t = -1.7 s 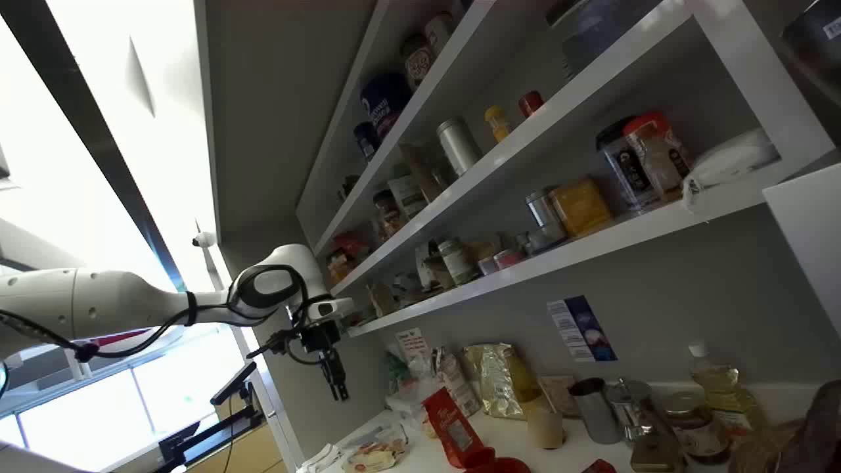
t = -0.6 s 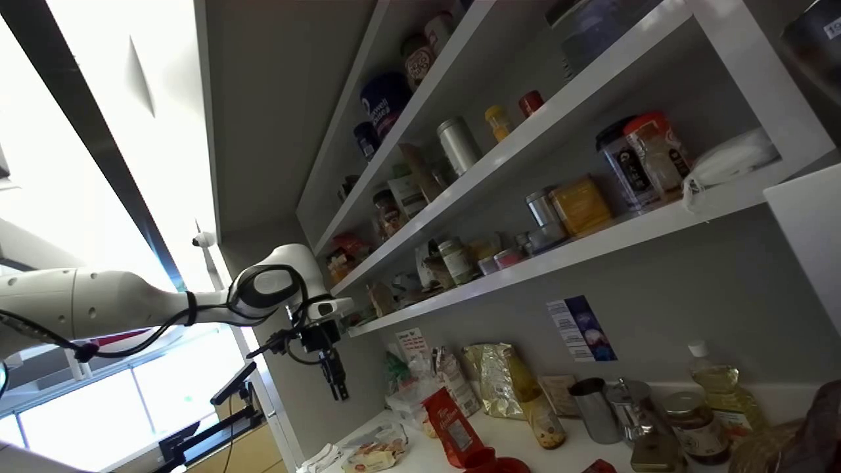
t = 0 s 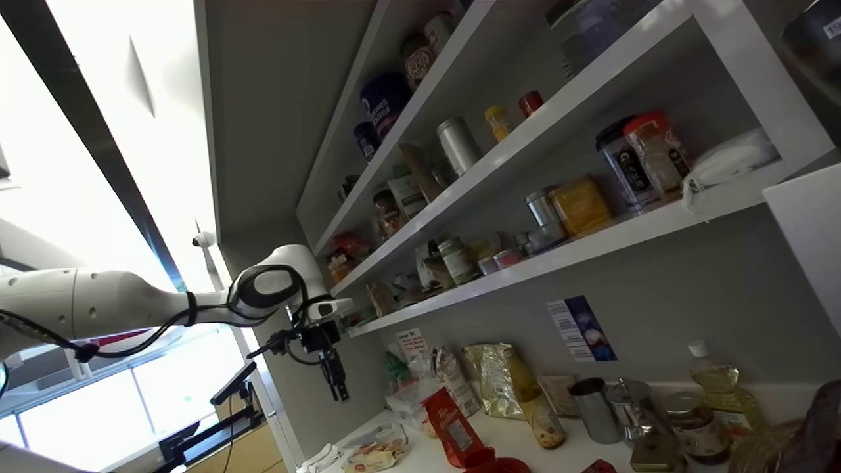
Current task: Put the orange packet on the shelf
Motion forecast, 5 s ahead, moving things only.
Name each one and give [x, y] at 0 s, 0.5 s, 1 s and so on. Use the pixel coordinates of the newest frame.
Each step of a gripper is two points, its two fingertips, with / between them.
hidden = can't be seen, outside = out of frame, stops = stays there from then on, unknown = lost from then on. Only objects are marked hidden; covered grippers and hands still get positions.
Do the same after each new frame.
gripper: [348, 402]/[343, 399] [353, 421]/[339, 424] [370, 449]/[353, 453] [393, 445]/[376, 451] [398, 439]/[382, 450] [405, 442]/[388, 456] [408, 430]/[392, 447] [411, 434]/[395, 447] [416, 435]/[403, 444] [415, 445]/[402, 452] [415, 445]/[402, 452]

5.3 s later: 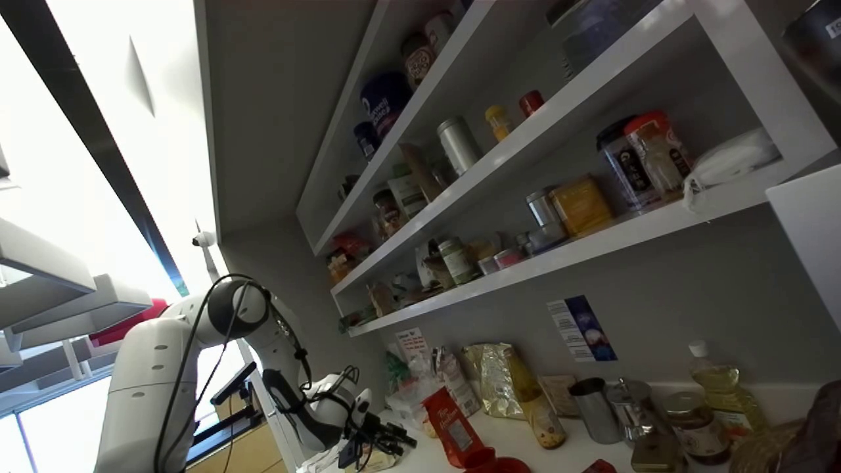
orange packet: [453, 428] [453, 428] [453, 428] [453, 428] [453, 428] [453, 428] [454, 428] [456, 427] [443, 427] [424, 426] [405, 426]
gripper: [415, 445]/[402, 452] [415, 445]/[402, 452] [415, 445]/[402, 452] [415, 445]/[402, 452] [425, 425]/[415, 435] [429, 410]/[423, 418] [436, 413]/[431, 417] [448, 414]/[444, 416] [448, 420]/[447, 420] [436, 421]/[436, 421] [397, 416]/[397, 417]

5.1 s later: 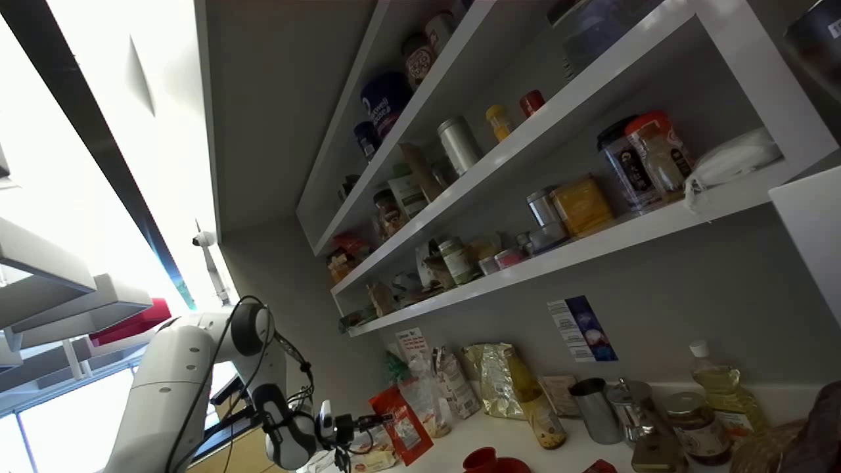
orange packet: [401, 424] [397, 397] [424, 357] [429, 318] [433, 279] [447, 239] [498, 205] [538, 197] [552, 187] stops
gripper: [393, 415]/[393, 415] [388, 389]/[388, 389] [412, 347]/[412, 348] [412, 321]/[412, 321] [409, 283]/[409, 284] [429, 221]/[429, 221] [487, 187]/[487, 188] [526, 184]/[526, 184] [544, 174]/[544, 174] [540, 182]/[539, 183] [545, 180]/[541, 188]

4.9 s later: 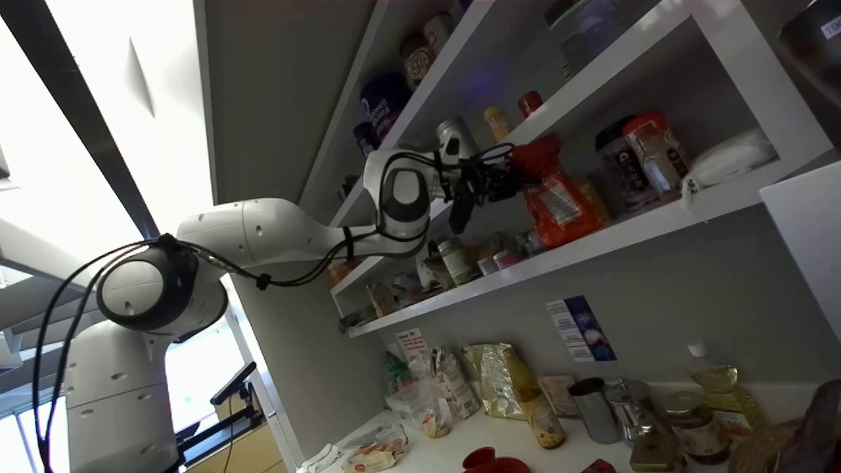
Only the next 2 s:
gripper: [542, 182]/[540, 185] [547, 170]/[538, 191] [502, 180]/[495, 209] [454, 219]/[450, 243] [417, 272]/[417, 287]

